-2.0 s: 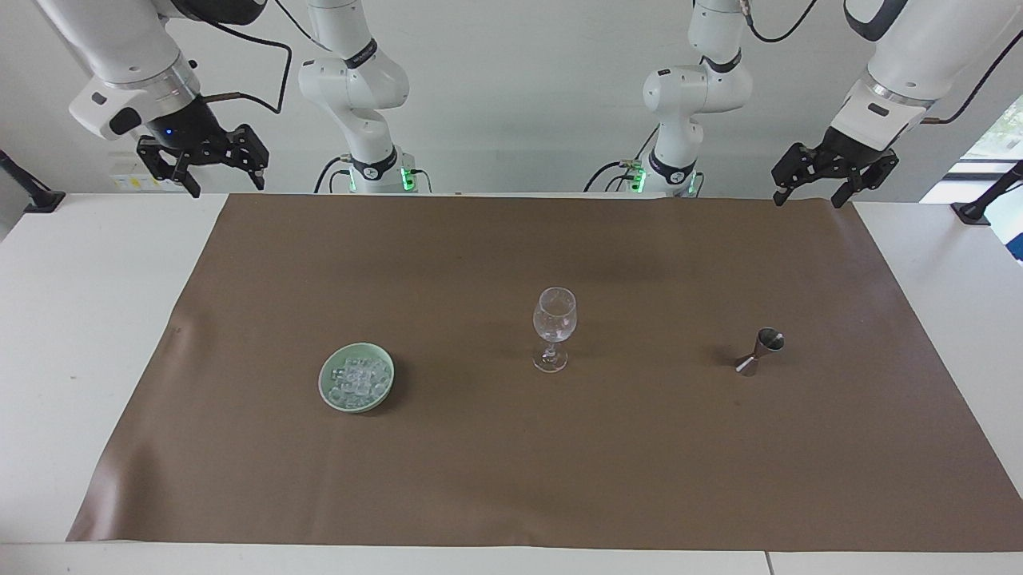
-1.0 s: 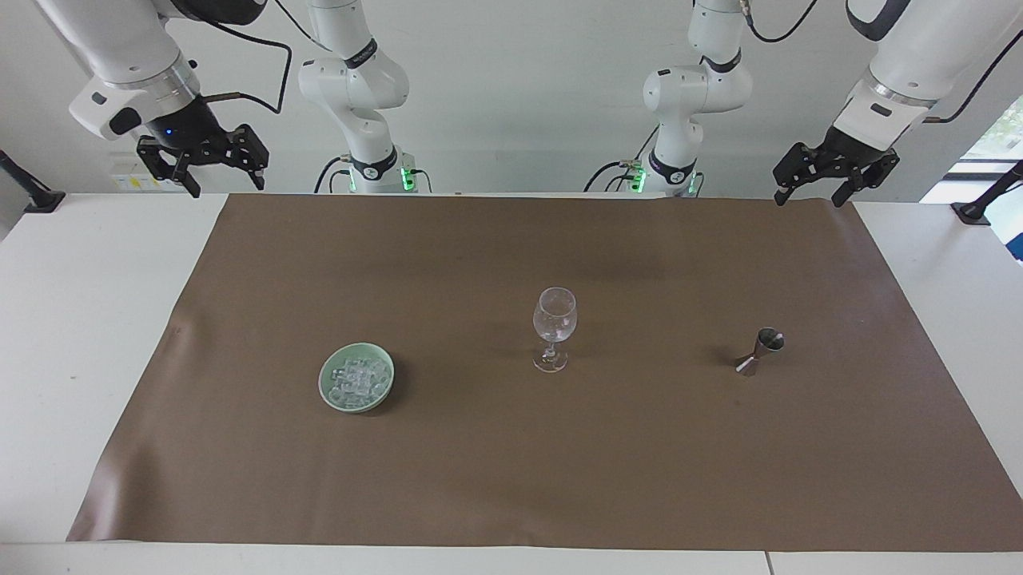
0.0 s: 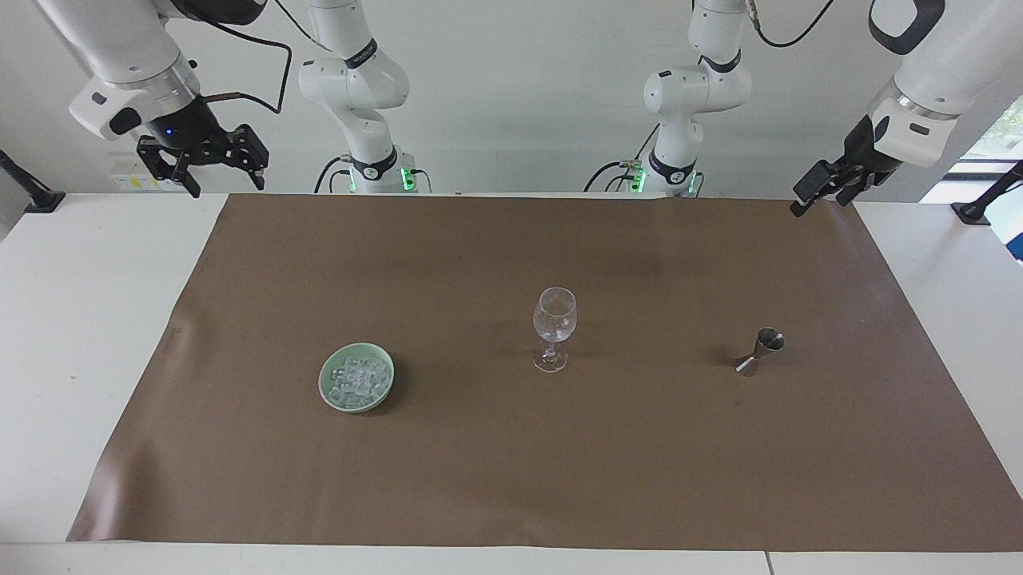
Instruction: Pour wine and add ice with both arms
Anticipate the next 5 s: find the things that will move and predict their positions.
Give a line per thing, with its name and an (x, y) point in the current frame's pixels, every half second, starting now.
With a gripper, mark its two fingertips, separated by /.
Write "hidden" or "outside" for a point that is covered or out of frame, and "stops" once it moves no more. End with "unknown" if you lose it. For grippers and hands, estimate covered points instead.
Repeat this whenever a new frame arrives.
robot's left gripper: (802, 217)/(840, 204) (822, 249)/(837, 224) (832, 273)/(831, 239) (840, 296)/(826, 257) (836, 316)/(811, 278) (844, 335)/(810, 298) (826, 344)/(791, 310) (808, 350)/(773, 318) (804, 355)/(767, 322) (786, 365)/(748, 334) (780, 372)/(741, 341)

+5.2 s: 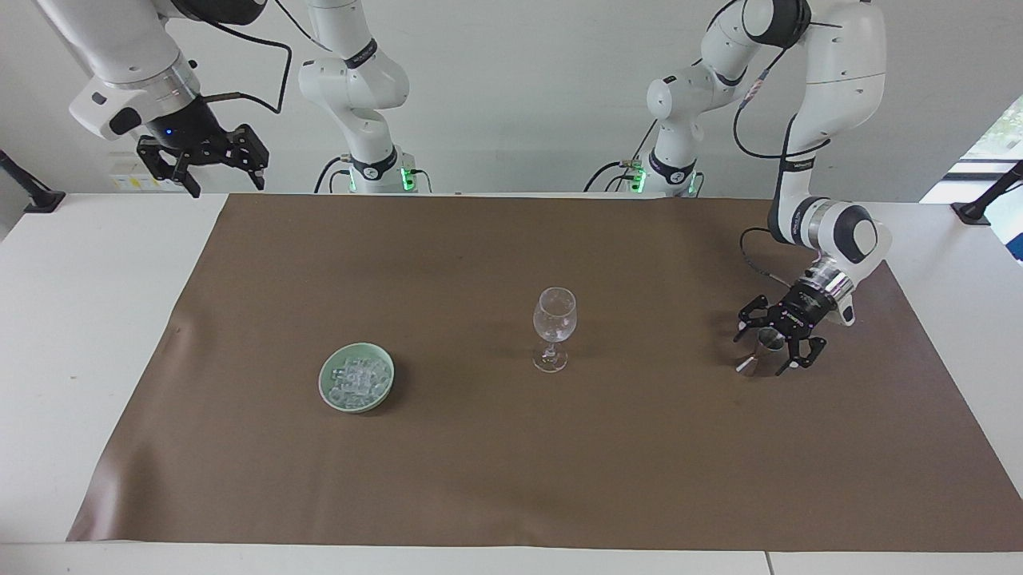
metal jigger: (759, 351) (759, 351) (759, 351) (759, 351) (761, 351) (761, 351) (760, 349) (753, 341) (735, 331) (696, 317) (667, 309)
robot's left gripper: (778, 374)/(739, 343) (780, 374)/(740, 344) (770, 372)/(744, 352) (764, 370)/(747, 357) (760, 368)/(751, 361) (760, 368)/(751, 361) (759, 366)/(749, 359) (747, 354)/(737, 346) (719, 342)/(710, 333) (686, 332)/(677, 323) (664, 327)/(656, 318)

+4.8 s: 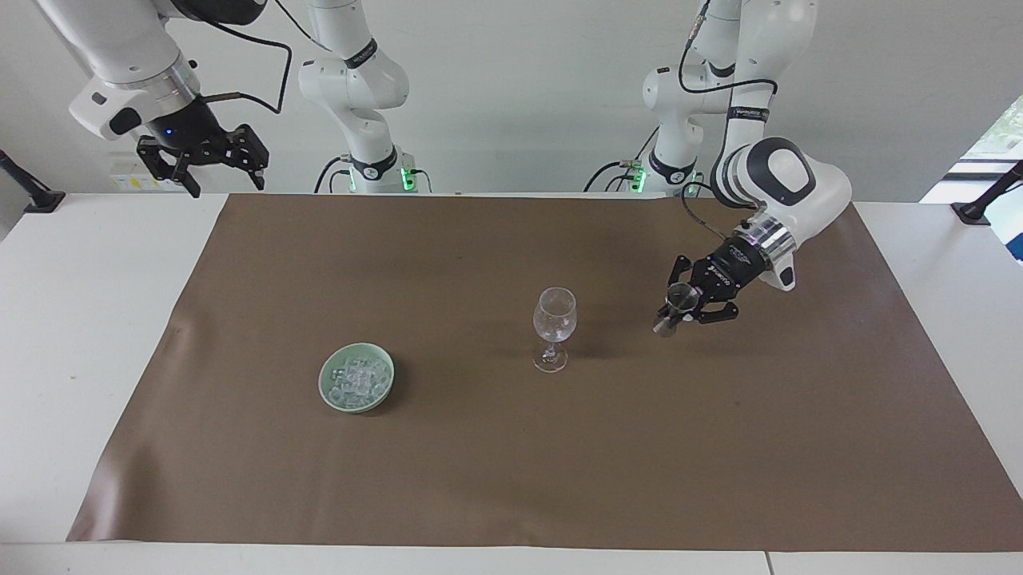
metal jigger: (676, 310) (646, 307) (627, 303) (612, 299) (605, 297) (597, 297) (596, 300) (597, 306) stops
robot's left gripper: (670, 326)/(662, 318) (643, 325)/(635, 316) (624, 321)/(616, 312) (610, 317)/(602, 308) (603, 315)/(596, 307) (596, 315)/(590, 307) (594, 318)/(588, 310) (597, 325)/(591, 318) stops

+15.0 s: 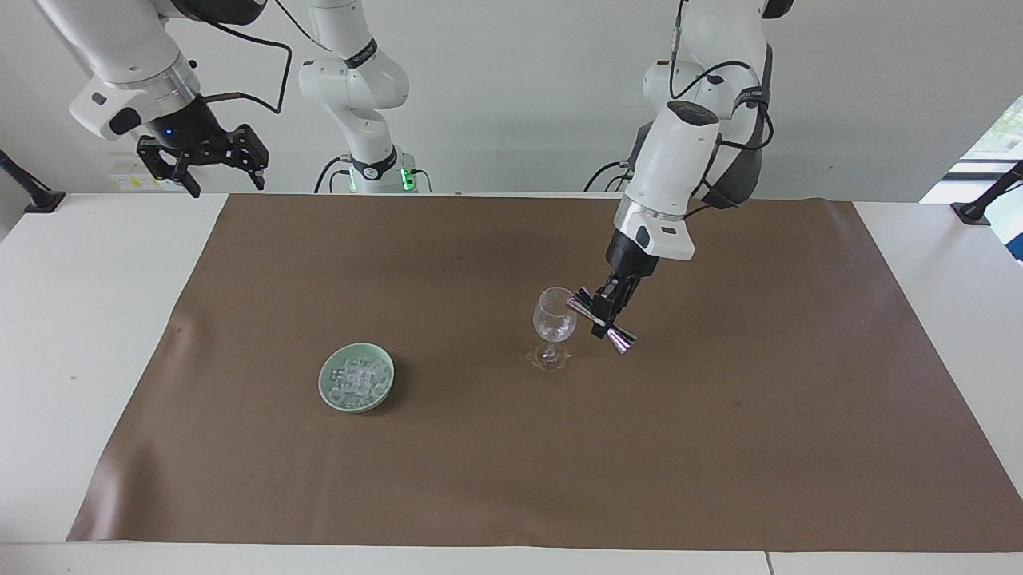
metal jigger: (601, 319) (614, 311) (641, 302) (676, 293) (716, 288) (744, 295) (760, 305) (766, 316) (765, 324) (761, 333) (761, 337)
robot's left gripper: (598, 335)/(603, 331) (607, 325)/(610, 320) (635, 316)/(636, 309) (671, 308)/(669, 300) (715, 303)/(711, 293) (748, 313)/(742, 303) (757, 325)/(751, 316) (760, 334)/(752, 325) (762, 343)/(754, 334) (756, 351)/(748, 342) (756, 352)/(748, 344)
robot's right gripper: (199, 192)/(259, 186) (199, 192)/(259, 186) (199, 192)/(259, 186) (199, 192)/(259, 186) (191, 186)/(250, 181) (191, 185)/(246, 184) (256, 244)/(306, 248) (316, 306)/(362, 311) (318, 333)/(364, 337) (318, 347)/(365, 350) (326, 362)/(372, 367)

